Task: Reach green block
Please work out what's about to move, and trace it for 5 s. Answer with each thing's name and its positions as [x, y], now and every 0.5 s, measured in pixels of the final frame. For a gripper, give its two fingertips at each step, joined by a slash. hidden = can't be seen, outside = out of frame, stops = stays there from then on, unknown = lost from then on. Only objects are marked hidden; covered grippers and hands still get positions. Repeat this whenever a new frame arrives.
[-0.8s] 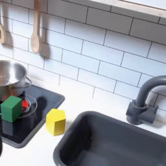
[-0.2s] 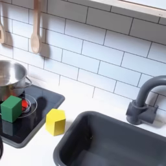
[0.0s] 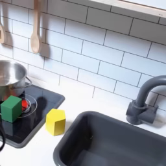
black robot gripper: outside outside [1, 164]/[0, 153] [4, 139]/[0, 128] [4, 114]/[0, 104] [6, 104]/[0, 96] [8, 105]/[0, 97] [10, 109]/[0, 100] [17, 110]/[0, 102] [24, 112]/[0, 103] [25, 116]/[0, 107]

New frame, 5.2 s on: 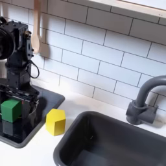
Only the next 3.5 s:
black robot gripper: [25, 118]/[0, 109] [21, 118]/[0, 109] stops

